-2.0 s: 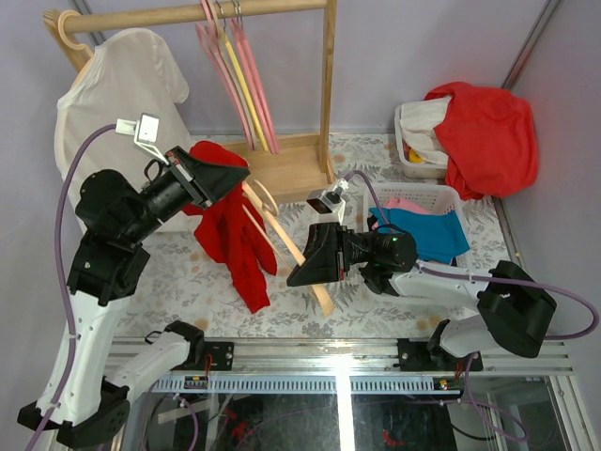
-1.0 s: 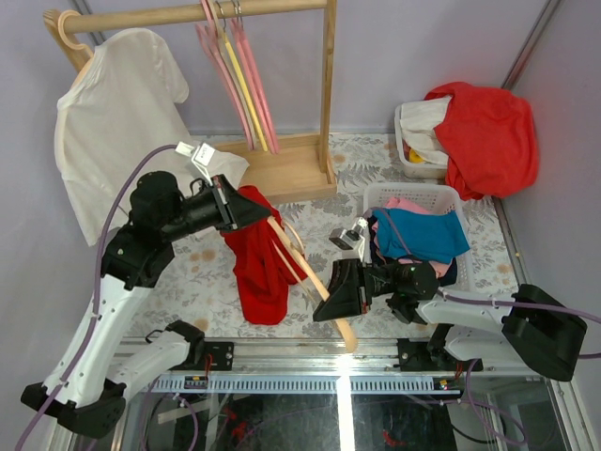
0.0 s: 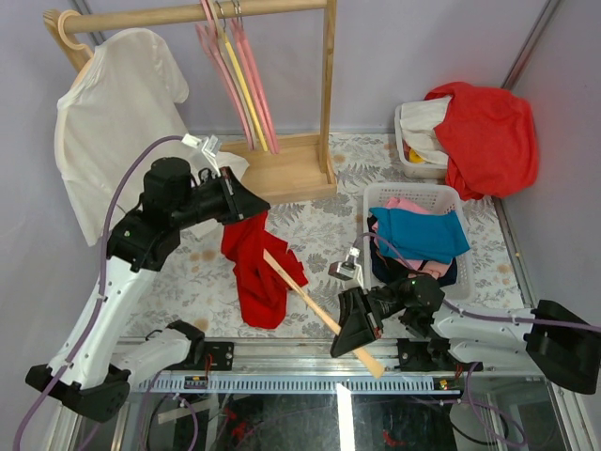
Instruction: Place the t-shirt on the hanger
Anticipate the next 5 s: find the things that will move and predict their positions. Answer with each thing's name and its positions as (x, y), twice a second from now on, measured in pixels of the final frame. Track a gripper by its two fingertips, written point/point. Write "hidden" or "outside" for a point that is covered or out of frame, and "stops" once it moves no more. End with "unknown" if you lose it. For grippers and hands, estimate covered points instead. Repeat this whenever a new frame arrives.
red t-shirt: (260, 264) (243, 279) (243, 279) (243, 279) (243, 279) (243, 279) (244, 278) (246, 273) (249, 268) (250, 262) (250, 262)
peach plastic hanger: (318, 311) (288, 295) (312, 299) (319, 300) (320, 300) (321, 300) (319, 300) (307, 301) (294, 302) (283, 291) (286, 284)
robot's left gripper: (269, 204)/(269, 204) (274, 181)/(274, 181) (220, 237)/(237, 227) (209, 266)/(222, 252) (204, 260)/(211, 250) (202, 254)/(206, 246) (205, 247)/(205, 247) (203, 216)/(203, 216) (220, 203)/(220, 203) (218, 198)/(218, 198) (215, 191)/(215, 191)
robot's right gripper: (332, 353)/(330, 353) (322, 346)/(320, 346) (328, 347)/(327, 346) (331, 348)/(331, 347) (332, 348)/(331, 347) (334, 349)/(333, 348) (333, 349)/(332, 348) (322, 345)/(322, 344) (312, 344)/(312, 343) (288, 332)/(288, 331) (282, 330)/(281, 329)

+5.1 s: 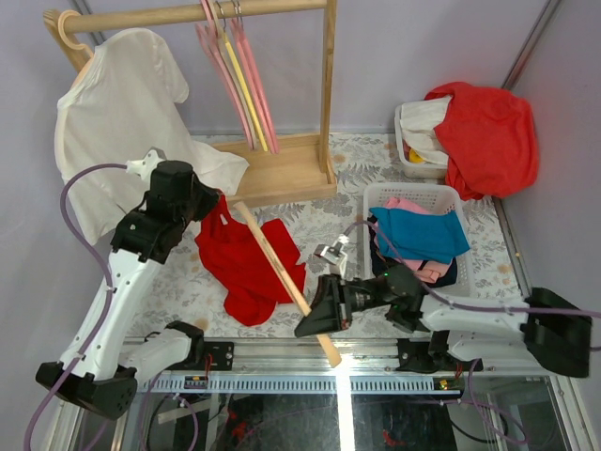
red t-shirt: (250, 262) (250, 262) (250, 262) (252, 257) (253, 247) (249, 241) (249, 241) (250, 240) (251, 229) (252, 207) (254, 223)
peach plastic hanger: (288, 284) (290, 290) (284, 303) (275, 296) (270, 276) (279, 263) (293, 265) (304, 267) (300, 258) (278, 239) (287, 259)
robot's left gripper: (216, 191)/(216, 191) (218, 192)/(218, 192) (219, 193)/(219, 193) (224, 193)/(224, 193) (227, 186)/(227, 186) (227, 181)/(227, 181) (235, 180)/(235, 180) (241, 181)/(241, 181) (245, 168)/(245, 168) (209, 116)/(209, 116) (223, 189)/(223, 189)
robot's right gripper: (295, 332)/(294, 331) (302, 343)/(301, 342) (295, 358)/(294, 357) (276, 347)/(276, 346) (267, 312)/(267, 311) (285, 314)/(284, 313) (300, 318)/(300, 317) (314, 319)/(314, 318) (314, 317)/(314, 316) (277, 283)/(277, 282) (296, 308)/(296, 307)

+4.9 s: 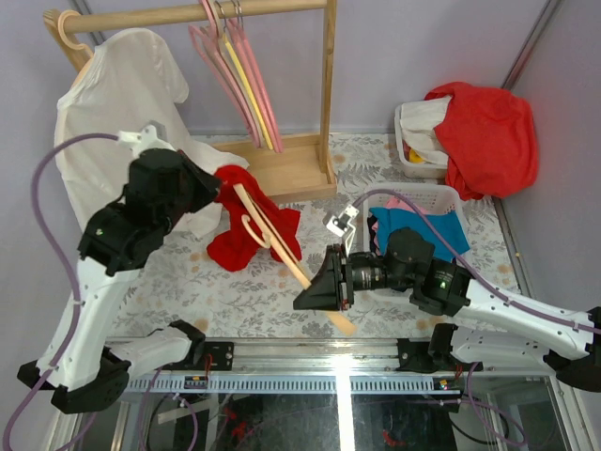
red t-shirt: (254, 221) (257, 233) (257, 233) (253, 231) (246, 229) stops
peach plastic hanger: (285, 256) (297, 271) (295, 271) (268, 246) (240, 215) (291, 263) (309, 265) (311, 264) (304, 263) (291, 264) (275, 255)
robot's left gripper: (217, 178)/(217, 178) (235, 193)/(235, 193) (244, 196)/(244, 196) (213, 176)/(213, 176) (158, 133)/(158, 133) (202, 220)/(213, 212) (195, 213)/(209, 203) (204, 207)/(210, 203) (197, 214)/(201, 211) (195, 202)/(195, 202) (201, 199)/(201, 199)
robot's right gripper: (293, 302)/(293, 301) (300, 312)/(301, 311) (301, 309)/(302, 308) (268, 301)/(269, 300) (235, 270)/(236, 269) (291, 309)/(292, 308) (306, 306)/(307, 305) (308, 303)/(309, 302) (304, 303)/(304, 302) (290, 298)/(291, 297) (269, 279)/(269, 279)

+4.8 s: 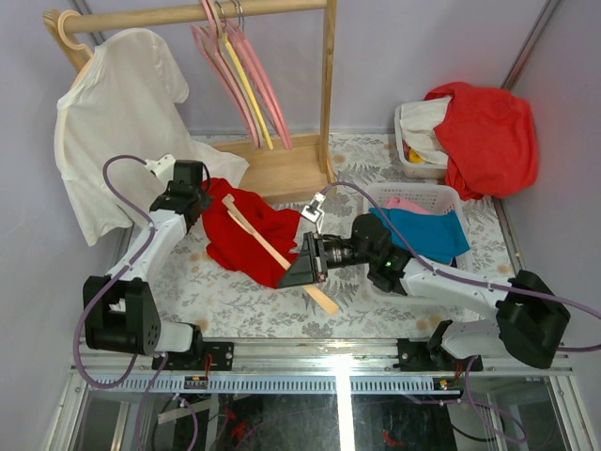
red t-shirt: (247, 231) (246, 230) (241, 217) (233, 195) (244, 215) (249, 259) (250, 263) (248, 262) (248, 260) (250, 252) (250, 240)
peach plastic hanger: (279, 256) (268, 253) (264, 237) (265, 211) (295, 230) (306, 301) (316, 295) (313, 304) (303, 307) (283, 290) (283, 261)
robot's left gripper: (198, 201)/(198, 201) (210, 190)/(210, 190) (219, 174)/(219, 174) (210, 141)/(210, 141) (224, 182)/(224, 182) (238, 231)/(238, 231) (250, 245)/(250, 245) (245, 230)/(245, 230) (247, 227)/(247, 227) (251, 222)/(251, 222) (254, 221)/(254, 221)
robot's right gripper: (277, 283)/(277, 283) (259, 274)/(259, 274) (257, 265)/(257, 265) (272, 251)/(271, 250) (314, 289)/(313, 288) (317, 343)/(316, 343) (335, 341)/(334, 340) (327, 362)/(326, 361) (316, 362)/(316, 361) (282, 331)/(281, 331) (290, 308)/(289, 307)

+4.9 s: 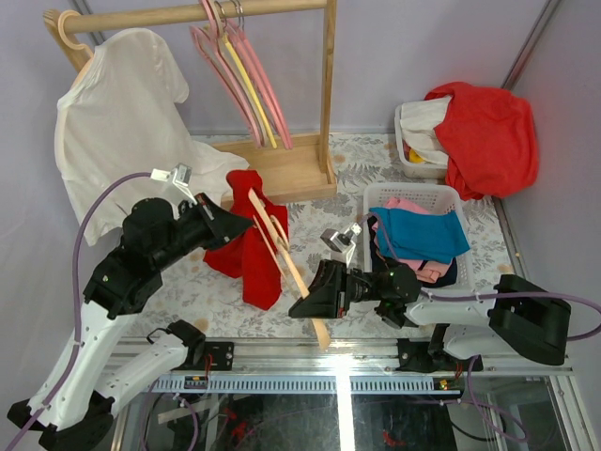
red t-shirt: (250, 240) (250, 240) (250, 253) (250, 257) (247, 257) (238, 252) (230, 244) (231, 217) (243, 199) (254, 204) (255, 212)
peach plastic hanger: (284, 261) (277, 261) (274, 280) (272, 286) (265, 282) (248, 265) (237, 240) (244, 207) (261, 187) (273, 192) (270, 202)
robot's left gripper: (253, 221)/(253, 221) (257, 222)/(257, 222) (256, 231)/(256, 231) (252, 256)/(252, 256) (251, 263)/(251, 263) (244, 255)/(244, 255) (232, 241)/(232, 241) (239, 257)/(239, 257) (241, 261)/(244, 260) (225, 235)/(232, 233) (217, 196)/(227, 188)
robot's right gripper: (290, 311)/(289, 310) (271, 302)/(270, 302) (280, 326)/(279, 326) (286, 336)/(286, 335) (269, 327)/(269, 327) (260, 311)/(259, 311) (255, 287)/(254, 287) (278, 227)/(277, 226) (295, 238)/(294, 237) (308, 249)/(307, 247) (306, 259)/(305, 258)

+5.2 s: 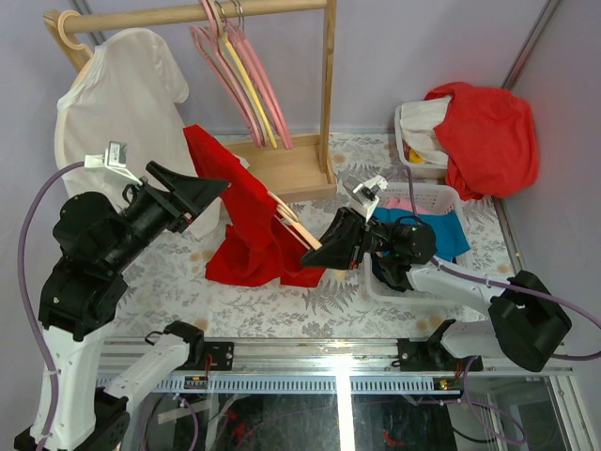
red t-shirt: (254, 214) (248, 224) (246, 225) (245, 222) (244, 218) (244, 215) (245, 212) (246, 210) (246, 210) (241, 204) (239, 204)
peach plastic hanger: (267, 204) (253, 212) (248, 212) (246, 209) (245, 209) (245, 206) (246, 201) (247, 196) (248, 197) (240, 188) (238, 186)
robot's left gripper: (216, 191)/(226, 180) (221, 184)/(232, 168) (228, 181)/(233, 173) (235, 179)/(236, 177) (236, 180)/(237, 179) (236, 172)/(238, 171) (239, 168)/(241, 166) (242, 164)/(243, 163) (242, 165)/(243, 164) (241, 154)/(242, 153) (239, 152)/(239, 151)
robot's right gripper: (303, 259)/(301, 258) (288, 267)/(287, 265) (279, 267)/(278, 265) (274, 267)/(273, 266) (287, 275)/(283, 263) (312, 267)/(315, 253) (298, 254)/(305, 244) (290, 242)/(293, 238) (294, 228)/(294, 228) (298, 231)/(298, 231) (300, 235)/(300, 235)

